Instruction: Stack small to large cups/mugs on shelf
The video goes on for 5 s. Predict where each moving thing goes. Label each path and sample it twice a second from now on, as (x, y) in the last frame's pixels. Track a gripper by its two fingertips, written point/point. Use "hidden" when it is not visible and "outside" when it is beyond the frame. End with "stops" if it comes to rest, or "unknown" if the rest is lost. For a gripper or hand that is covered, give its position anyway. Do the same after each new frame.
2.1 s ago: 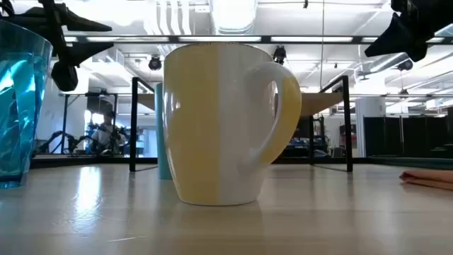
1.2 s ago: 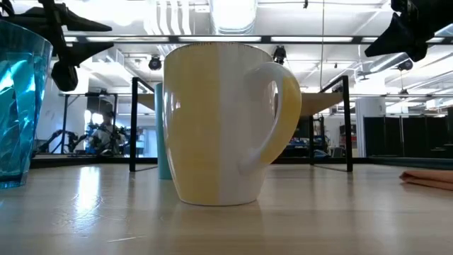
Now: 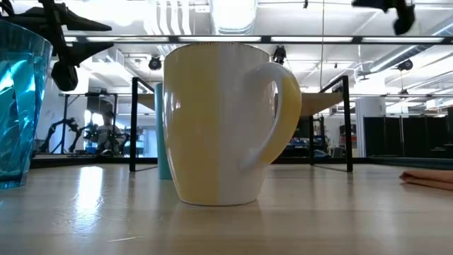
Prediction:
yellow and white mug: (228, 123) (228, 123) (228, 123) (228, 123) (228, 123) (228, 123) (228, 123) (228, 123) (228, 123) (239, 121) (233, 97)
robot's right gripper: (349, 3)/(349, 3) outside outside outside outside (307, 21)/(307, 22) (268, 30)/(289, 48) (258, 49)/(277, 64) (242, 80)/(260, 90) (248, 104)/(257, 109) (230, 97)/(231, 97)

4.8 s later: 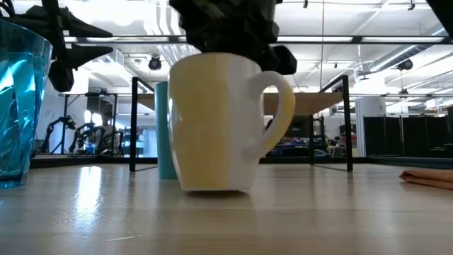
yellow and white mug: (224, 121) (246, 62) (262, 25) (287, 52) (303, 70) (302, 74) (298, 74) (301, 75) stops
robot's left gripper: (111, 47)/(110, 35) (112, 47)/(111, 35) (115, 52)/(114, 40) (116, 54)/(116, 42) (116, 54)/(116, 42) (116, 55)/(116, 43) (116, 54)/(116, 42) (116, 53)/(115, 41) (115, 49)/(114, 36) (115, 50)/(114, 38) (115, 53)/(115, 41)
robot's right gripper: (235, 113)/(236, 113) (254, 62)/(255, 62) (275, 27)/(275, 27) (294, 56)/(294, 56) (321, 69)/(321, 69) (308, 72)/(308, 72) (304, 68)/(313, 70) (288, 31)/(299, 36) (296, 22)/(307, 27) (295, 8)/(304, 14) outside

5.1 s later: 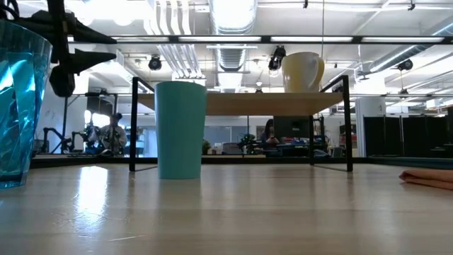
opaque teal cup: (180, 130) (180, 130) (180, 130) (180, 130) (180, 130) (180, 130) (180, 130) (182, 130) (187, 130) (198, 94) (212, 34)
robot's left gripper: (115, 53)/(115, 41) (118, 52)/(117, 39) (118, 49)/(117, 36) (117, 45)/(115, 32) (114, 27)/(110, 13) outside (81, 14)/outside (83, 24)/(76, 9) (90, 27)/(84, 12) (92, 28)/(87, 14) (92, 32)/(87, 18)
robot's right gripper: outside outside outside outside outside outside (167, 28)/(178, 42) (163, 56)/(174, 68) (174, 100)/(184, 106) (172, 90)/(172, 90) outside

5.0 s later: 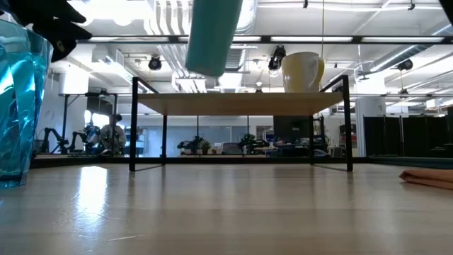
opaque teal cup: (212, 34) (239, 43) (239, 66) (240, 67) stops
transparent blue tumbler: (14, 103) (14, 103) (14, 103) (14, 103) (14, 103) (14, 103) (14, 103) (14, 103) (16, 92) (48, 39) (158, 9)
robot's left gripper: (92, 32)/(87, 18) (97, 29)/(93, 15) (98, 29)/(94, 16) (98, 30)/(94, 17) (98, 31)/(94, 17) (98, 30)/(95, 17) (72, 21)/(64, 2) (42, 43)/(30, 29) (37, 84)/(27, 78) (64, 3)/(64, 3) outside
robot's right gripper: outside (232, 19)/(232, 19) (231, 46)/(231, 46) (235, 54)/(235, 54) (231, 44)/(233, 46) (237, 42)/(238, 44) (240, 6)/(244, 12) outside outside outside outside

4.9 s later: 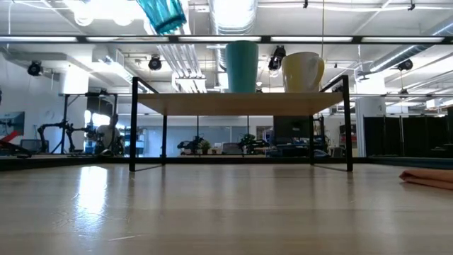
transparent blue tumbler: (156, 1) (167, 34) (176, 46) (180, 52) (184, 58) stops
robot's left gripper: outside (170, 21)/(170, 21) (179, 32)/(179, 32) (187, 43)/(187, 43) (189, 46)/(188, 45) (189, 36)/(188, 35) outside outside outside outside outside
robot's right gripper: outside outside (206, 2)/(206, 2) (206, 10)/(206, 10) (206, 9)/(206, 9) (206, 11)/(206, 11) outside outside outside outside outside

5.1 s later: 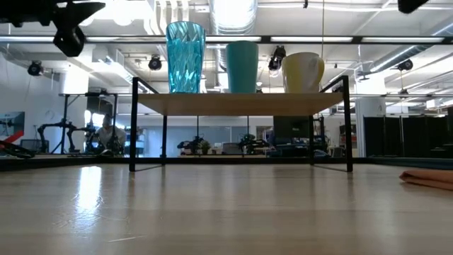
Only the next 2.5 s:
robot's left gripper: (105, 2)/outside (102, 25)/(98, 17) (106, 46)/(103, 38) stops
robot's right gripper: outside outside (414, 21)/(413, 21) (414, 29)/(414, 29) stops

